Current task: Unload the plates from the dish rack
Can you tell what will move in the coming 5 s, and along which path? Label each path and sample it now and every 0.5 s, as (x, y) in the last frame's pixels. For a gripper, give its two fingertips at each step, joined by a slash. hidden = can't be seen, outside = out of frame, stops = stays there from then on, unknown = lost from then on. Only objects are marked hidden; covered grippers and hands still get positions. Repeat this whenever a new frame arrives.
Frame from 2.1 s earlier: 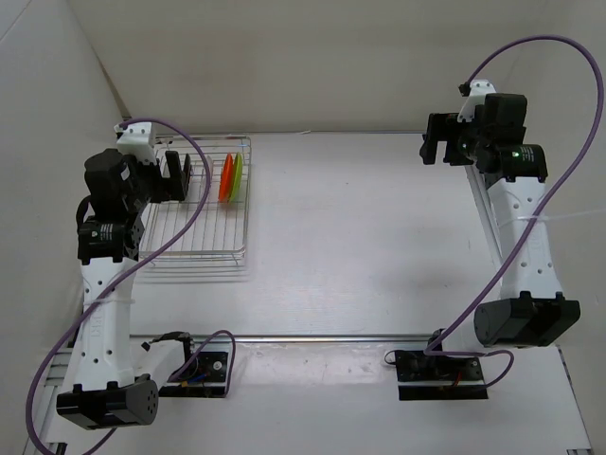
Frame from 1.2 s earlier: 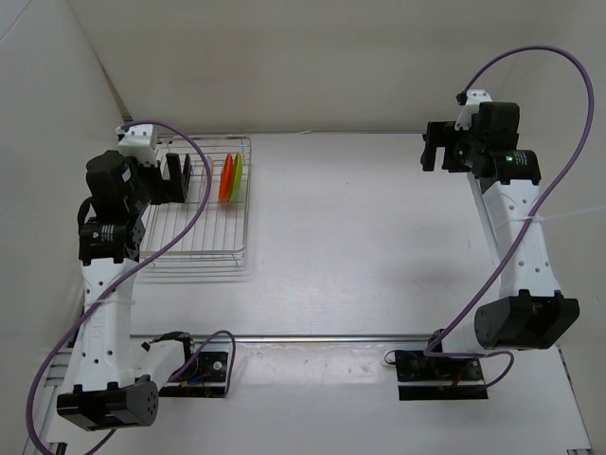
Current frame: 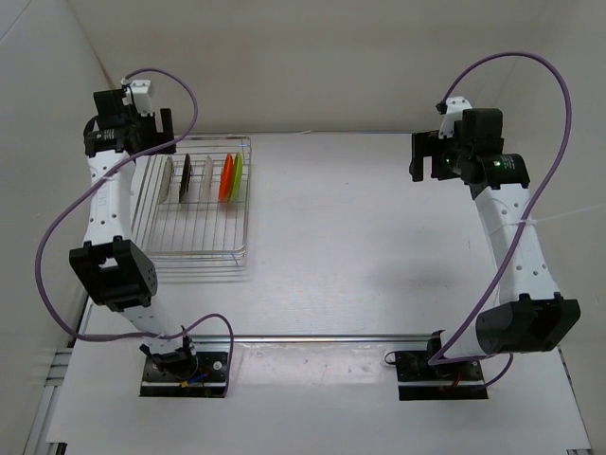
smoky translucent squarish plate: (167, 179) (167, 179) (167, 179) (167, 179) (167, 179) (167, 179) (166, 179) (164, 175) hidden (289, 187) (335, 219)
robot's left gripper: (143, 145)/(175, 145) (145, 165)/(173, 163) (143, 166)/(169, 164) (151, 173)/(172, 171) (158, 176)/(172, 175) (169, 181)/(174, 181) (168, 179)/(172, 179) (164, 164)/(168, 164) (186, 142)/(189, 143) (286, 207)/(286, 210) (330, 239)/(329, 242)
robot's right gripper: (411, 169)/(446, 163) (407, 180)/(441, 174) (407, 184)/(440, 178) (406, 184)/(440, 178) (406, 185)/(440, 179) (406, 185)/(440, 179) (405, 186)/(439, 180) (405, 186)/(438, 180) (399, 186)/(432, 179) (389, 164)/(416, 156) (369, 180)/(383, 169)

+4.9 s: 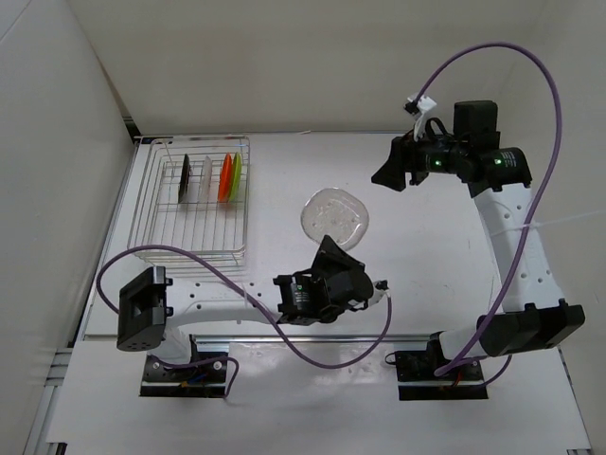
smoky translucent squarish plate: (334, 219) (342, 216) (345, 210) (349, 206) (366, 194) (372, 189) stops
robot's left gripper: (328, 237)/(327, 240) (335, 235)/(334, 238) (339, 232)/(337, 234) (331, 203)/(321, 231) (269, 152)/(279, 184) (211, 134)/(240, 156) (210, 131)/(243, 148) (211, 134)/(243, 152) (204, 139)/(237, 156) (185, 145)/(218, 153) (180, 153)/(211, 156)
robot's right gripper: (371, 178)/(386, 167) (360, 205)/(374, 194) (366, 202)/(367, 202) (368, 199)/(368, 199) (386, 207)/(386, 207) (395, 196)/(395, 196) (394, 199)/(394, 199) (392, 203)/(395, 205) (397, 192)/(410, 203) (418, 163)/(445, 173) (406, 188)/(434, 189)

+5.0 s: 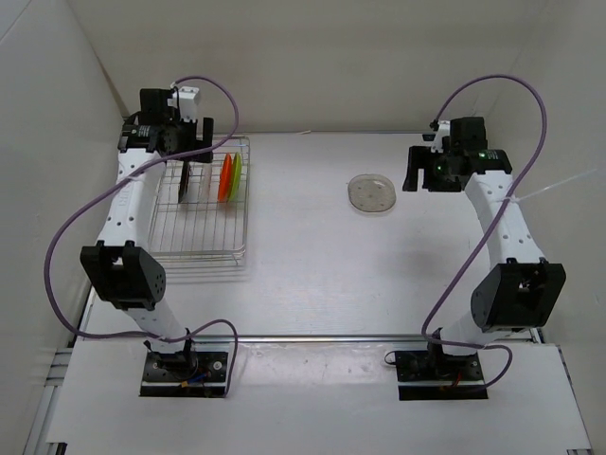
black round plate: (185, 178) (185, 178) (185, 178) (185, 178) (185, 176) (211, 145) (269, 177) (333, 190) (351, 187) (347, 188) (343, 186)
robot's left gripper: (180, 153)/(211, 156) (172, 163)/(200, 164) (176, 171)/(195, 170) (186, 172)/(187, 172) (186, 168)/(188, 168) (202, 144)/(203, 144) (275, 202)/(276, 203) (335, 223)/(334, 225) (351, 220)/(350, 221) (345, 225)/(345, 226) (340, 195)/(332, 224)
robot's right gripper: (405, 188)/(434, 189) (402, 197)/(429, 195) (403, 197)/(429, 195) (404, 198)/(429, 195) (404, 197)/(428, 195) (400, 194)/(426, 191) (385, 154)/(410, 146) (368, 166)/(383, 158) (360, 182)/(369, 178) (367, 177)/(367, 177) (366, 178)/(366, 178)

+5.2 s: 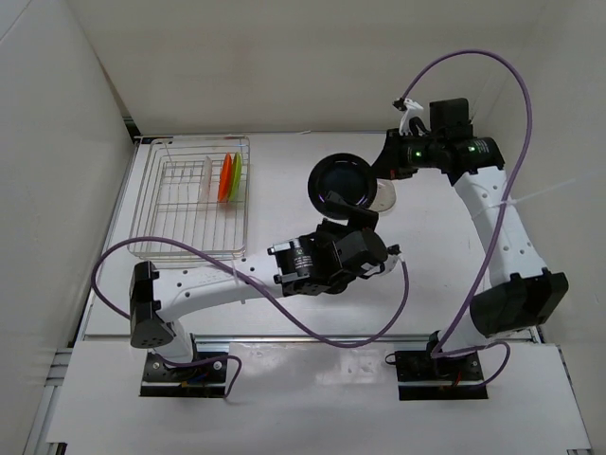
black round plate: (342, 186) (331, 177) (301, 184) (301, 190) (299, 195) stops
robot's left gripper: (334, 195)/(325, 228) (210, 122)/(234, 154) (162, 137)/(199, 154) (168, 135)/(207, 150) (169, 135)/(208, 150) (162, 149)/(200, 162) (167, 158)/(201, 164) (182, 168)/(207, 167) (190, 167)/(211, 165) (203, 179)/(216, 177) (210, 175)/(210, 175)
robot's right gripper: (367, 173)/(367, 173) (353, 172)/(353, 172) (323, 181)/(323, 181) (323, 188)/(323, 188) (320, 196)/(322, 197) (316, 197)/(329, 201) (326, 160)/(351, 164) (339, 189)/(362, 183) (344, 189)/(368, 181) stops

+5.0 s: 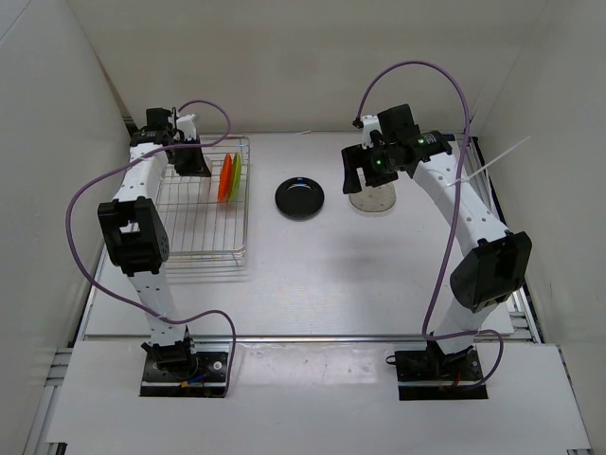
clear textured plate: (206, 178) (202, 164) (221, 158) (298, 200) (345, 218) (343, 213) (361, 197) (376, 186) (372, 188) stops
robot's left gripper: (210, 175)/(210, 175) (207, 167)/(207, 167) (238, 168)/(238, 169) (307, 243)/(307, 243) (334, 248)/(334, 248) (331, 240)/(331, 240) (302, 202)/(297, 236) (180, 165)/(212, 179) (190, 177)/(222, 188) (195, 181)/(226, 193) (197, 182)/(228, 194)
robot's right gripper: (345, 191)/(368, 183) (346, 193)/(370, 185) (346, 179)/(372, 171) (360, 173)/(386, 161) (357, 196)/(367, 189) (363, 197)/(363, 197) (389, 181)/(389, 181) (403, 189)/(403, 189) (396, 183)/(396, 183) stops

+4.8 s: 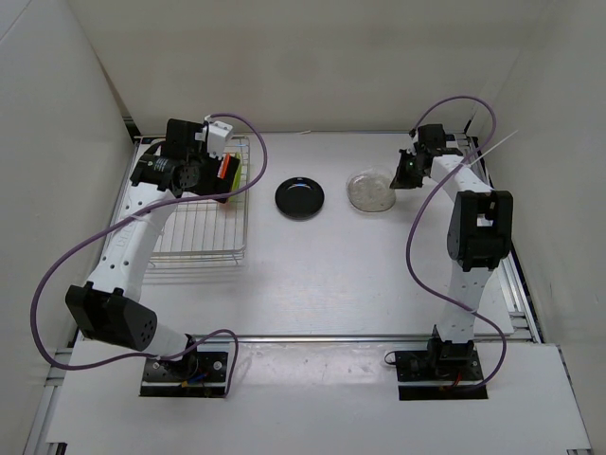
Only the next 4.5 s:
robot's left gripper: (196, 181)/(227, 193) (198, 181)/(229, 193) (200, 184)/(230, 196) (197, 195)/(228, 206) (197, 185)/(225, 189) (210, 170)/(233, 169) (215, 164)/(235, 162) (222, 165)/(231, 165) (228, 166)/(231, 166) (227, 166)/(228, 166)
robot's right gripper: (393, 186)/(393, 186) (393, 187)/(393, 187) (389, 188)/(397, 191) (389, 177)/(413, 185) (395, 172)/(420, 173) (385, 196)/(410, 191) stops

